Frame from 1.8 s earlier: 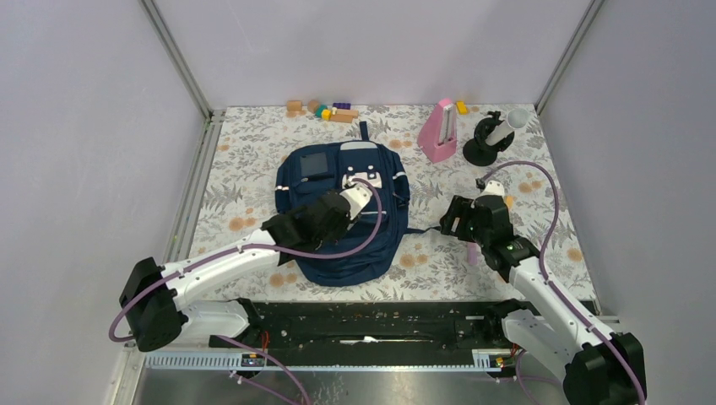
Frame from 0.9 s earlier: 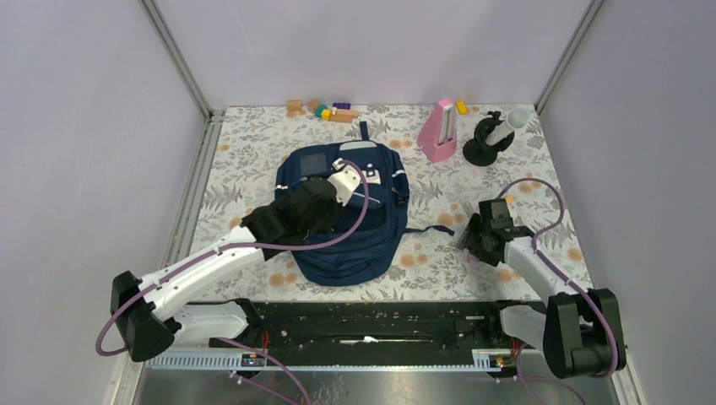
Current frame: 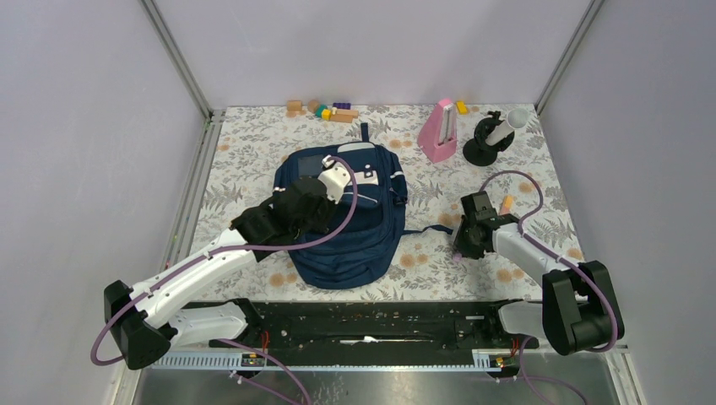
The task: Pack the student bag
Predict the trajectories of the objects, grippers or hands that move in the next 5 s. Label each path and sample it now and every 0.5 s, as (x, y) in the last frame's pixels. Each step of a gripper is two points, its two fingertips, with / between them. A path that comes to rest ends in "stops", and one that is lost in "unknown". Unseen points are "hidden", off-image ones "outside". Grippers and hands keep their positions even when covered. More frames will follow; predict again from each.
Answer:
pink highlighter: (458, 247) (449, 241) (410, 232) (376, 225) (346, 218) hidden hidden hidden hidden hidden hidden
robot's right gripper: (454, 251)/(461, 254) (445, 244)/(452, 245) (392, 257)/(398, 256) (351, 243)/(356, 244) (342, 220)/(347, 223) (342, 207)/(347, 211) (346, 200)/(359, 204) (378, 215)/(396, 215) (442, 212)/(472, 217) (460, 216)/(488, 223) (459, 217)/(486, 221)

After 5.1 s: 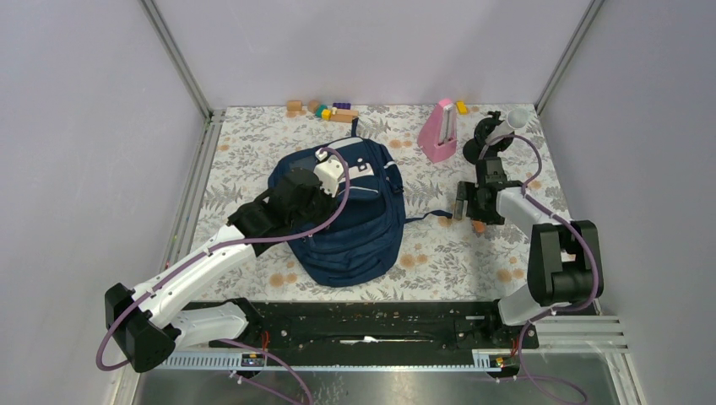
grey highlighter with orange cap: (473, 217) (471, 216) (470, 215) (469, 214) (456, 219) (402, 235) (360, 229) (350, 213) hidden hidden hidden
robot's right gripper: (459, 218)/(486, 222) (455, 224)/(477, 227) (460, 224)/(476, 225) (465, 225)/(471, 226) (454, 227)/(461, 228) (402, 264)/(407, 263) (350, 242)/(354, 245) (346, 217)/(350, 221) (337, 207)/(344, 213) (341, 208)/(350, 213) (366, 218)/(377, 219)

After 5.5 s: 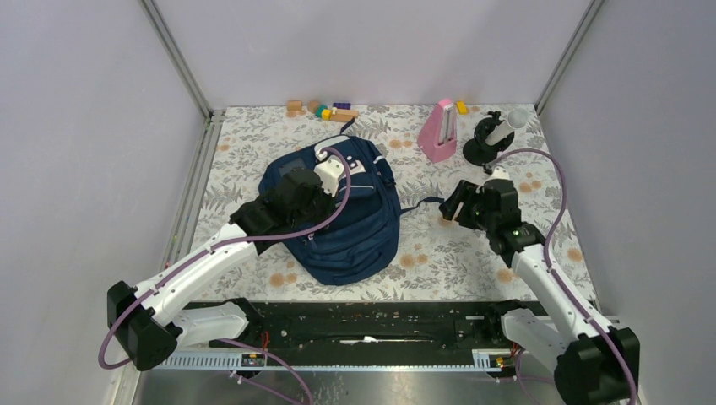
peach highlighter with yellow cap: hidden hidden (505, 211) (504, 212) (503, 214) (502, 214) (499, 216) (488, 220) (458, 232) (429, 246) (421, 243)
robot's right gripper: (440, 206)/(459, 212) (479, 208)/(496, 218) (490, 212)/(508, 222) (491, 216)/(506, 224) (492, 219)/(504, 225) (493, 221)/(504, 225) (496, 224)/(503, 226) (481, 231)/(488, 233) (450, 249)/(457, 250) (431, 263)/(438, 264) (427, 259)/(433, 259)

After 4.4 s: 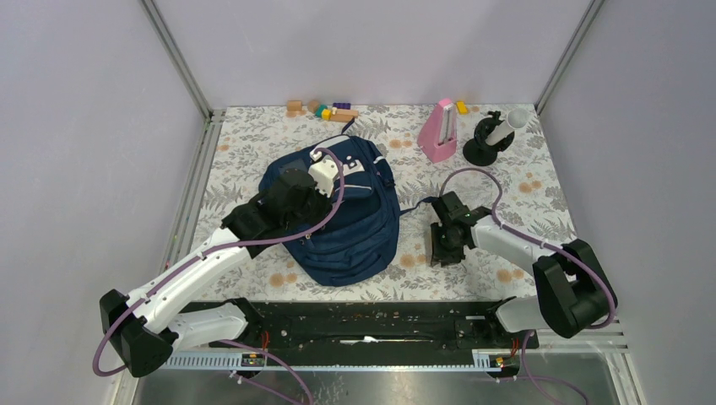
peach highlighter with yellow cap: (432, 246) (421, 244) (419, 240) (414, 237) (363, 233) (346, 211) (341, 205) (340, 204) (339, 204) hidden hidden
robot's left gripper: (331, 206)/(331, 206) (331, 206)/(331, 206) (330, 206)/(331, 206) (330, 206)/(331, 206) (330, 205)/(330, 206) (330, 205)/(330, 205) (328, 203)/(329, 203) (328, 203)/(328, 203) (327, 203)/(328, 203) (331, 204)/(331, 204) (348, 208)/(348, 209)
robot's right gripper: (432, 264)/(440, 264) (424, 259)/(435, 259) (430, 257)/(436, 257) (415, 259)/(421, 258) (361, 250)/(366, 251) (341, 220)/(346, 222) (332, 206)/(341, 210) (336, 204)/(352, 207) (375, 214)/(395, 214) (399, 219)/(428, 215) (386, 234)/(409, 225)

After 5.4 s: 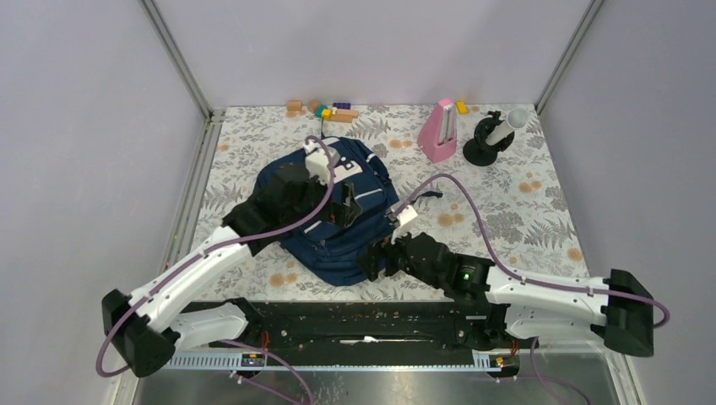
robot's left gripper: (332, 195)/(361, 208) (270, 183)/(302, 179) (269, 183)/(300, 178) (271, 184)/(301, 178) (272, 185)/(301, 180) (277, 206)/(304, 199) (296, 231)/(312, 221) (301, 230)/(313, 223) (306, 233)/(315, 228) stops
robot's right gripper: (354, 258)/(376, 244) (316, 260)/(335, 248) (319, 259)/(332, 251) (325, 256)/(334, 250) (330, 252)/(331, 252) (332, 253)/(333, 252) (331, 252)/(332, 252) (331, 252)/(332, 252) (331, 253)/(332, 252) (335, 251)/(336, 251) (342, 248)/(343, 248)

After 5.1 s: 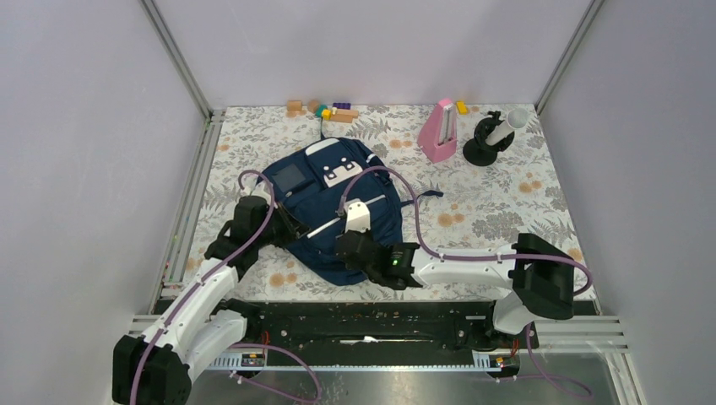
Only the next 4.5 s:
navy blue backpack: (333, 208) (327, 209) (322, 210) stops
robot's left gripper: (306, 228)/(307, 228) (299, 225)/(300, 225) (285, 222)/(286, 221) (278, 221)/(282, 220) (294, 203)/(323, 215) (341, 214)/(360, 243) (348, 213)/(360, 234) (349, 225)/(354, 234) (352, 230)/(352, 231) (350, 232)/(350, 233)
robot's right gripper: (346, 245)/(347, 245) (358, 238)/(358, 238) (365, 235)/(366, 234) (372, 228)/(372, 227) (372, 231)/(373, 231) (372, 231)/(373, 230) (374, 233)/(374, 233) (375, 233)/(375, 233) (375, 229)/(376, 229) (378, 225)/(378, 225)

